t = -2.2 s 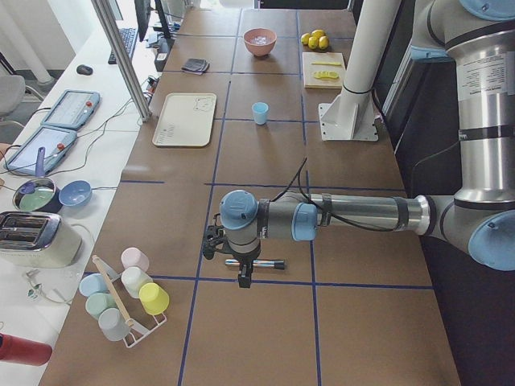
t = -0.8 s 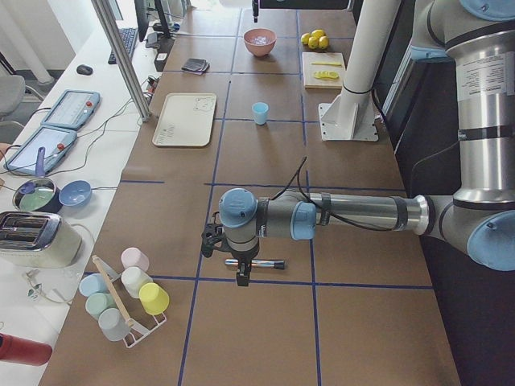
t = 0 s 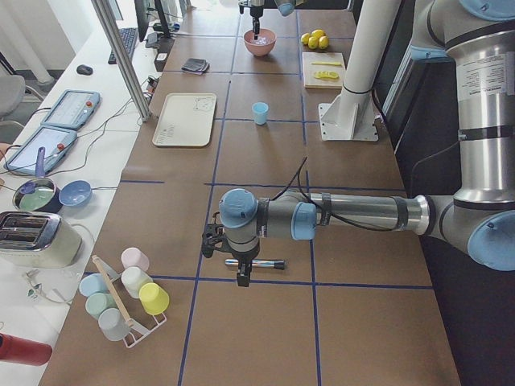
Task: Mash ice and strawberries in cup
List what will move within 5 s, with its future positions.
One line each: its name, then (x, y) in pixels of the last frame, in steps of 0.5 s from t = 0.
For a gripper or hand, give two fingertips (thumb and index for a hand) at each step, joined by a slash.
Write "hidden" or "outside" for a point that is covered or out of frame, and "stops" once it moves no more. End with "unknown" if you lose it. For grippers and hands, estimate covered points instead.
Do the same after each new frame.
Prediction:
clear ice cube: (256, 41) (256, 41) (256, 41) (256, 41) (255, 40) (251, 37) (244, 37) (242, 59) (251, 85) (257, 103) (258, 107)
robot's right gripper: (257, 42)/(255, 35) (256, 45)/(255, 39) (257, 46)/(255, 40) (257, 47)/(256, 41) (257, 46)/(256, 44) (253, 40)/(252, 38) (244, 40)/(244, 38) (244, 64)/(244, 62) (251, 93)/(252, 90) (258, 105)/(259, 102) (259, 108)/(260, 101)

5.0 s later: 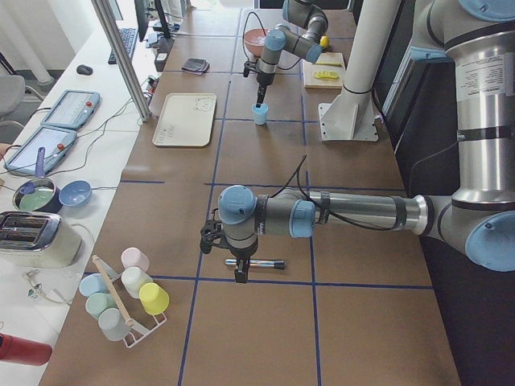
clear ice cube: hidden hidden hidden hidden (265, 41) (265, 41) (265, 41) (265, 41) (259, 39) (252, 35) (250, 56)
robot's right gripper: (259, 108)/(260, 101) (251, 95)/(253, 85) (251, 58)/(250, 49) (261, 38)/(258, 31) (265, 39)/(263, 32) (265, 42)/(264, 35) (266, 44)/(265, 38) (267, 44)/(266, 40) (265, 42)/(265, 40) (255, 36)/(255, 34) (247, 53)/(246, 50)

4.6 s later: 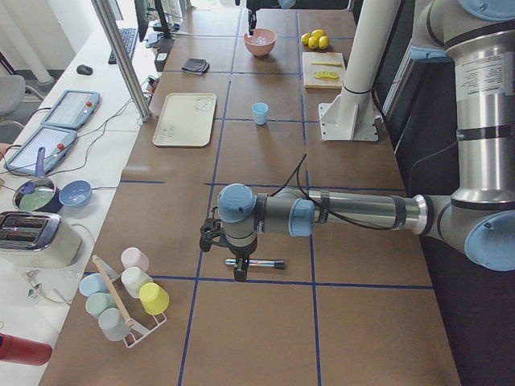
clear ice cube: (251, 35) (250, 61) (250, 83) (255, 95) (261, 106) hidden hidden hidden hidden hidden hidden
robot's right gripper: (252, 38)/(251, 36) (247, 59)/(246, 56) (252, 90)/(251, 87) (260, 107)/(259, 104) (262, 109)/(262, 105) (262, 109)/(261, 98) (251, 81)/(251, 71) (255, 44)/(252, 35) (263, 35)/(259, 27) (263, 41)/(260, 33) (261, 45)/(258, 37)

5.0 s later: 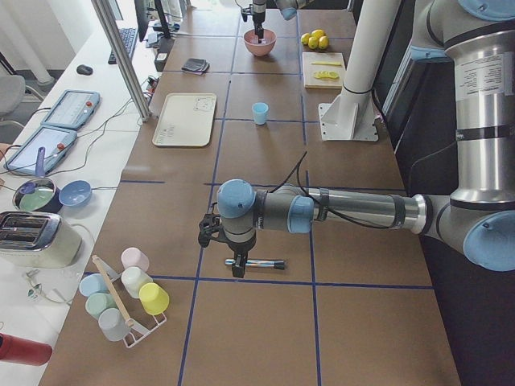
clear ice cube: (261, 42) (261, 42) (261, 42) (261, 42) (261, 42) (258, 42) (253, 41) (248, 42) (251, 71) (254, 89) (257, 100)
robot's right gripper: (261, 45)/(258, 37) (261, 45)/(259, 38) (262, 45)/(259, 38) (262, 45)/(259, 38) (262, 44)/(260, 40) (262, 43)/(261, 41) (258, 37)/(257, 35) (249, 44)/(248, 42) (253, 76)/(253, 73) (257, 97)/(258, 94) (258, 102)/(260, 97)

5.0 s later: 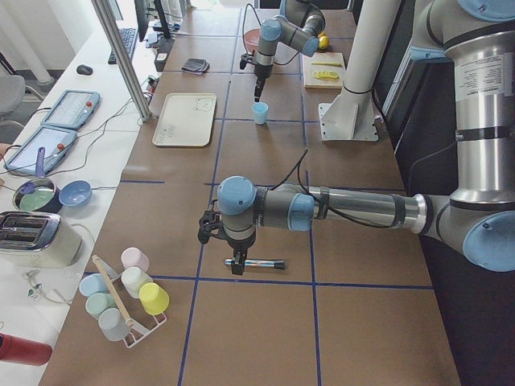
human hand: outside outside outside outside outside outside outside outside outside (50, 18)/(43, 21) (37, 28)/(32, 32)
robot's left gripper: (241, 269)/(247, 241) (241, 269)/(247, 242) (240, 269)/(246, 242) (228, 259)/(235, 233) (210, 243)/(220, 217) (208, 229)/(221, 206) (228, 215)/(237, 194) (243, 220)/(249, 200) (250, 220)/(255, 201) (254, 218)/(259, 202) (258, 214)/(260, 208)
robot's right gripper: (258, 103)/(260, 97) (255, 101)/(259, 90) (236, 77)/(238, 68) (230, 42)/(229, 34) (246, 15)/(242, 8) (264, 3)/outside (268, 1)/outside stops

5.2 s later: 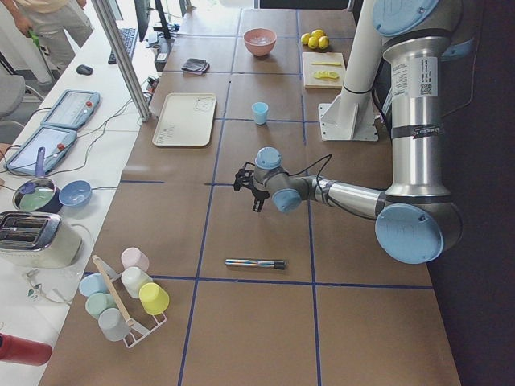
red strawberry: (257, 208) (251, 172) (248, 142) (251, 124) (254, 106) hidden hidden hidden hidden hidden hidden
human hand: (32, 31)/(28, 37) (42, 31)/(39, 36) (49, 31)/(46, 35) outside outside outside outside outside outside outside outside
robot's left gripper: (258, 211)/(260, 205) (250, 183)/(252, 177) (252, 136)/(253, 131) (257, 104)/(257, 100) (258, 98)/(258, 93) (256, 102)/(256, 90) (256, 114)/(258, 101) (244, 143)/(252, 130) (235, 197)/(247, 178) (245, 248)/(256, 223) (245, 274)/(252, 247)

